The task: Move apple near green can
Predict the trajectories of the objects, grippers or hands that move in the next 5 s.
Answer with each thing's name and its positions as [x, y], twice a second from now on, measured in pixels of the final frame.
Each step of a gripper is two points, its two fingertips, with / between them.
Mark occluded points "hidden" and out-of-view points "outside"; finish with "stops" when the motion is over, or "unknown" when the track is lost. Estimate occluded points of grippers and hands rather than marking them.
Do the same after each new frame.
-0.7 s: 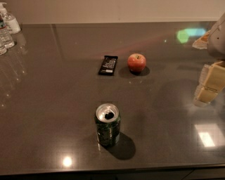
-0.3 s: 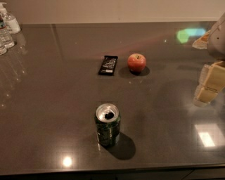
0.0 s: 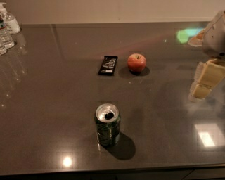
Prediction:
red apple: [137, 63] [137, 63] [137, 63] [137, 63] [137, 63] [137, 63] [137, 63] [136, 63] [136, 63] [136, 63] [136, 68]
robot gripper: [194, 99]/[189, 43] [180, 89]/[179, 39] [168, 83]/[169, 39] [157, 78]/[159, 40] [146, 74]/[150, 42] [142, 75]/[147, 45] [139, 75]/[143, 49] [137, 74]/[140, 52] [135, 72]/[137, 55] [134, 71]/[136, 57] [135, 77]/[136, 59]

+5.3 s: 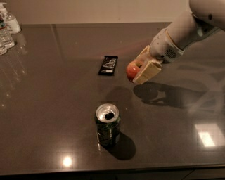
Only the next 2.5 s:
red apple: [137, 72] [136, 83] [134, 93] [131, 103] [129, 109] [129, 111]
robot gripper: [136, 82]/[136, 62] [138, 95]/[134, 73] [137, 106]/[130, 82] [134, 116]/[127, 91] [132, 123]/[124, 96] [131, 125]/[124, 99]

